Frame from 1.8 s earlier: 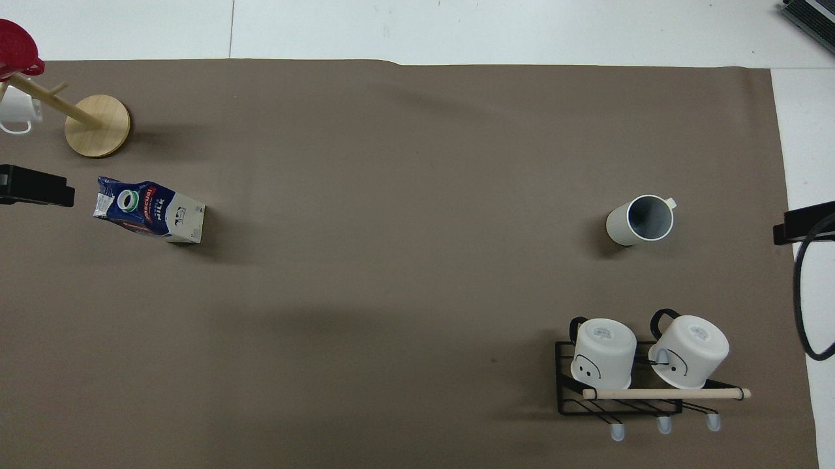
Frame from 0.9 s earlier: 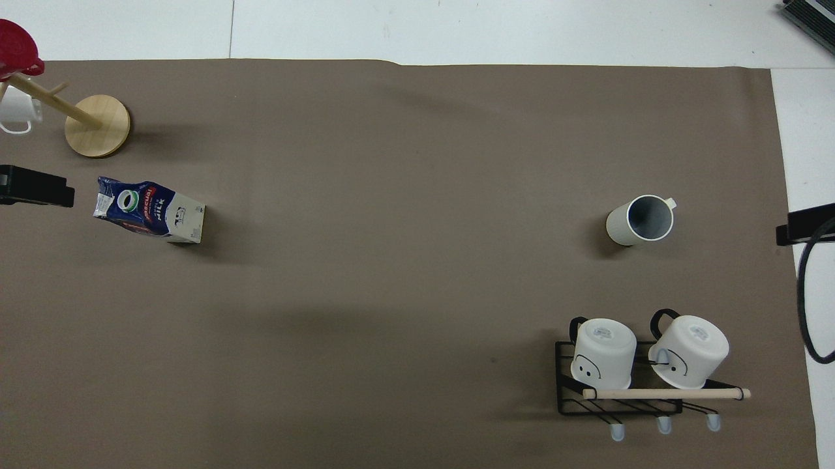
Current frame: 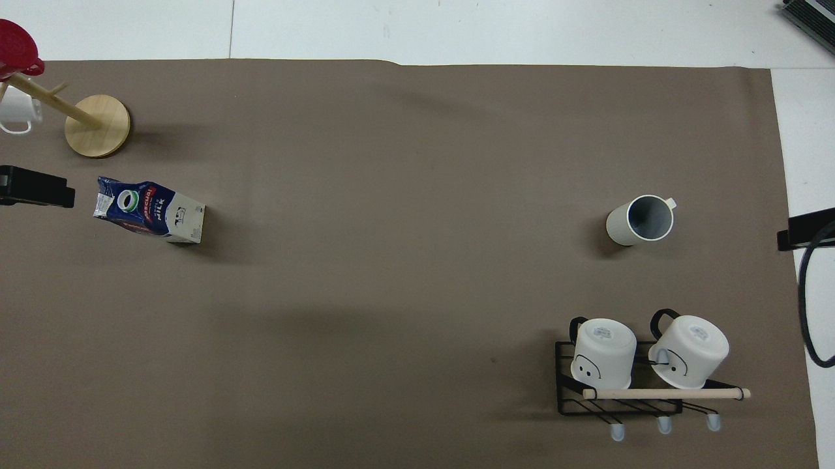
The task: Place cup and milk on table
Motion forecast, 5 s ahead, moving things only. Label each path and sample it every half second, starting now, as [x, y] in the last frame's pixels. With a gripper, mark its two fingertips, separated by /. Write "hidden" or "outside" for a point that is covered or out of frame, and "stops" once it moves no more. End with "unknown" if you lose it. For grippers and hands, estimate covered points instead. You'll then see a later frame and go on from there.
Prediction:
plain white cup: [641, 220] [641, 220] [641, 220] [641, 220] [641, 220] [641, 220] [641, 220] [641, 220] [639, 219] [603, 218] hidden
robot's right gripper: outside/[785, 241] outside/[793, 249] [826, 234]/[752, 229] [707, 223]/[647, 223] [661, 221]/[609, 221] [649, 224]/[601, 226] [643, 226]/[606, 229] [625, 228]/[622, 228] [620, 225]/[617, 225] [591, 227]/[588, 228] [503, 244]/[501, 245]

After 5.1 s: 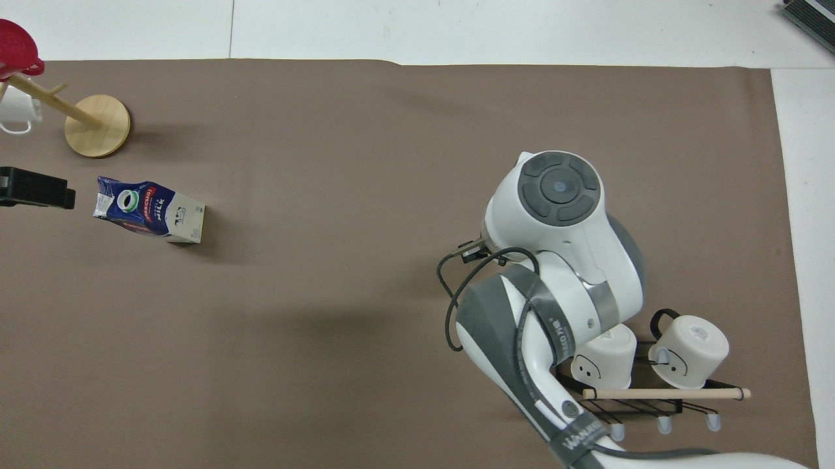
robot's left gripper: [59, 196]/outside [59, 196]/outside [59, 196]/outside [59, 196]/outside [59, 196]/outside [59, 196]/outside [56, 191]/outside [82, 176]/[5, 173] [118, 182]/[51, 180] [138, 196]/[76, 194] [141, 199]/[81, 194]
robot's right gripper: [491, 247]/[488, 248] [442, 248]/[439, 249] [433, 237]/[431, 238] [425, 235]/[423, 236] [432, 238]/[418, 244] [464, 218]/[415, 233] [548, 206]/[490, 213] [660, 214]/[597, 210] [753, 214]/[685, 204] [832, 217]/[754, 201] outside/[797, 212]

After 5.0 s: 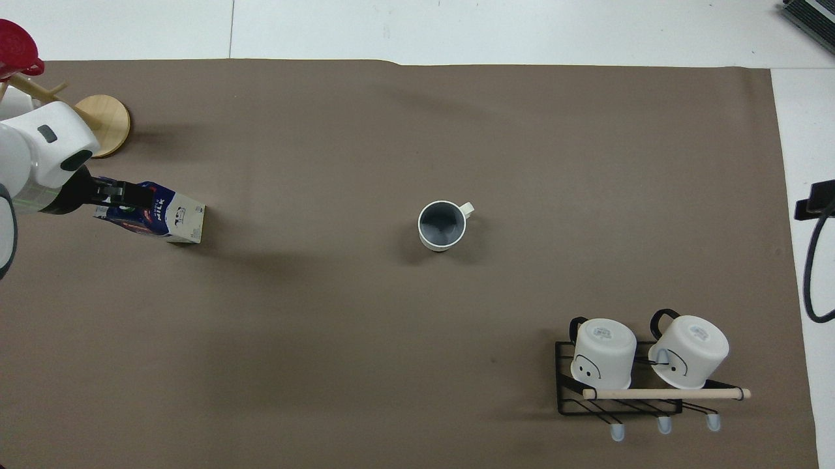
blue and white milk carton: [150, 210] [150, 210] [150, 210] [148, 201] [184, 192] [284, 211] [346, 217] [370, 215] stops
robot's left gripper: [142, 199]/[82, 194] [143, 199]/[85, 193] [144, 203]/[105, 199] [138, 195]/[107, 191] [171, 184]/[140, 181] [280, 203]/[249, 202] [347, 210]/[316, 211] [376, 205]/[347, 207] [388, 205]/[345, 207] [393, 198]/[338, 202] [337, 175]/[273, 181]
robot's right gripper: outside/[801, 211] outside/[785, 215] outside/[775, 215] outside/[773, 226] stops

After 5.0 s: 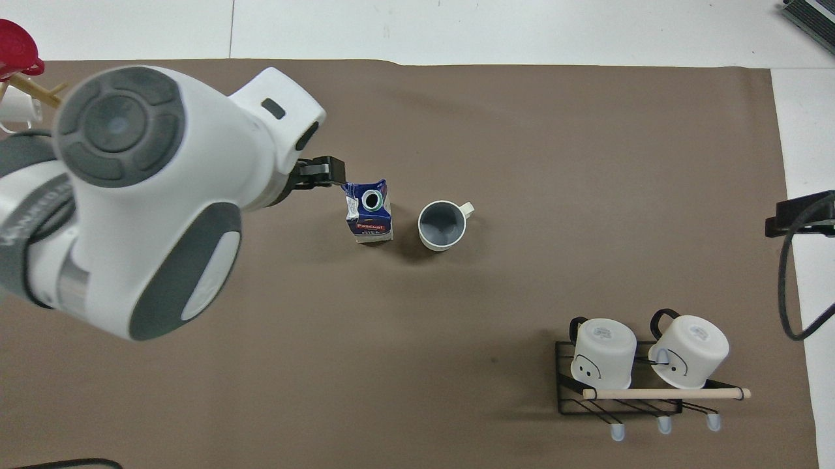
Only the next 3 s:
robot's left gripper: [328, 175]/[263, 181] [188, 167]/[114, 168] [62, 179]/outside [32, 177]/outside [26, 183]/outside [30, 195]/outside [30, 197]/outside

